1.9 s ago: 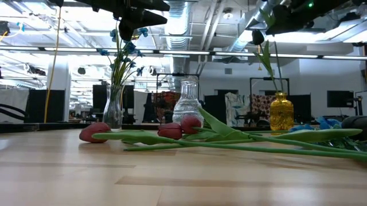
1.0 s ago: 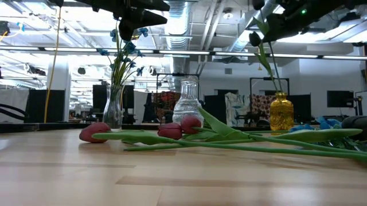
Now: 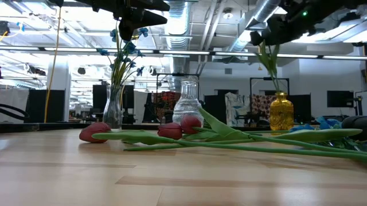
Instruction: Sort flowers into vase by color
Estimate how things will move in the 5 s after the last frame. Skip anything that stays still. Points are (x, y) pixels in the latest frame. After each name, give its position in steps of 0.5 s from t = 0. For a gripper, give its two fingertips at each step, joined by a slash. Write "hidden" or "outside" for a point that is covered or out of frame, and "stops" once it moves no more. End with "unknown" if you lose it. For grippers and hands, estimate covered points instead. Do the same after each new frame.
robot's right gripper: (265, 44)/(271, 44) (272, 48)/(280, 47) (278, 47)/(284, 47) (285, 42)/(292, 44) (281, 36)/(285, 43) (264, 47)/(267, 52) (245, 75)/(249, 75) (226, 99)/(230, 97) (220, 119)/(225, 117) (218, 124)/(222, 122) (219, 134)/(222, 132)

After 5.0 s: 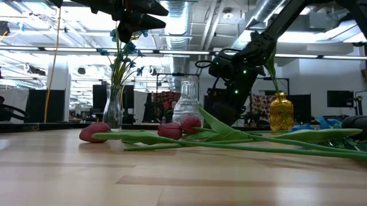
blue flower bunch: (221, 129) (221, 129) (215, 84) (210, 39) (204, 10) (198, 5) (189, 4) (177, 6) (165, 8) stops
robot's left gripper: (166, 25)/(168, 15) (166, 25)/(168, 15) (166, 24)/(168, 14) (169, 13)/(171, 2) outside outside outside outside (174, 4)/outside (173, 2)/outside (175, 0)/outside
robot's right gripper: (219, 134)/(222, 132) (222, 130)/(222, 130) (218, 93)/(219, 93) (219, 42)/(220, 42) (206, 3)/(207, 4) outside outside outside outside/(162, 0) (162, 2)/(163, 3) (162, 2)/(163, 4)

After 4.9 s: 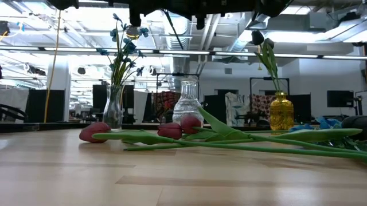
blue flower bunch: (166, 9) (166, 9) (151, 8) (114, 8) (93, 15) (95, 29) (99, 44) (104, 57) (106, 63) (108, 67) (108, 70)
robot's left gripper: (174, 1)/outside outside outside outside (98, 14)/(99, 14) (100, 35)/(101, 35) (107, 46)/(108, 46) (112, 58)/(113, 58) (111, 61)/(116, 60) (109, 62)/(120, 61) (104, 55)/(114, 55)
robot's right gripper: (162, 2)/(163, 4) (162, 1)/(163, 5) outside/(178, 9) (199, 6)/(202, 15) (195, 17)/(197, 24) stops

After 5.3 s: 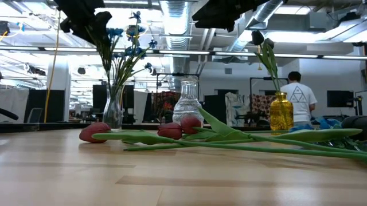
robot's left gripper: (100, 46)/(109, 47) (100, 60)/(109, 58) (85, 64)/(93, 64) (75, 53)/(79, 51) (50, 50)/(54, 43) (83, 53)/(84, 37) (103, 62)/(103, 47) (119, 76)/(119, 63) (121, 84)/(120, 72) stops
robot's right gripper: (194, 19)/(197, 26) (194, 19)/(197, 26) (196, 22)/(198, 29) (196, 22)/(198, 29) (198, 27)/(201, 34) (206, 34)/(209, 43) (221, 36)/(224, 50) (226, 90)/(232, 101) (224, 125)/(233, 131) (232, 129)/(238, 133) (240, 132)/(245, 136)

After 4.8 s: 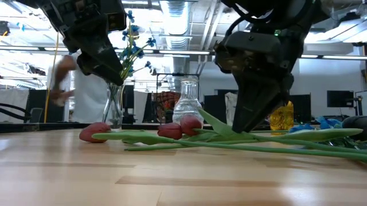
red tulip: (258, 134) (258, 134) (243, 90) (227, 46) (211, 10) (190, 7) (182, 8) (182, 11) (182, 19) (183, 32) (182, 34)
red tulip: (221, 133) (221, 133) (216, 133) (212, 133) (209, 132) stops
robot's left gripper: (121, 83)/(120, 71) (121, 83)/(120, 71) (122, 82)/(122, 70) (123, 82)/(122, 70) (135, 72)/(136, 58) (139, 68)/(141, 53) (140, 68)/(144, 54) stops
robot's right gripper: (237, 130)/(242, 133) (238, 132)/(243, 136) (238, 143)/(240, 144) (223, 76)/(224, 78) outside outside outside (162, 8)/(163, 9) (179, 21)/(179, 22) (179, 36)/(180, 37) (179, 38)/(179, 40)

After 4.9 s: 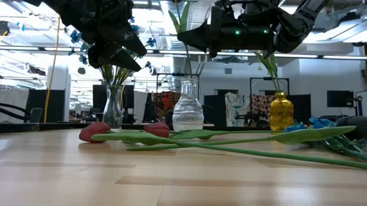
red tulip: (183, 33) (181, 41) (178, 49) (176, 57) stops
red tulip: (209, 132) (209, 132) (209, 132) (209, 132) (209, 132) (209, 132) (209, 132) (209, 132) (208, 126) (206, 83) (210, 25)
robot's left gripper: (140, 69)/(145, 55) (140, 69)/(145, 55) (140, 69)/(145, 55) (140, 69)/(145, 55) (140, 68)/(145, 56) (141, 68)/(145, 55) (140, 68)/(145, 55) (140, 69)/(145, 56) (140, 68)/(145, 56) (139, 50)/(141, 35) (136, 36)/(137, 19)
robot's right gripper: (179, 36)/(180, 38) (174, 58)/(176, 62) (180, 66)/(182, 70) (207, 65)/(206, 70) (224, 66)/(220, 73) (221, 111)/(216, 111) (211, 129)/(208, 126) (211, 141)/(208, 138) (211, 139)/(211, 139) (204, 97)/(204, 98) outside

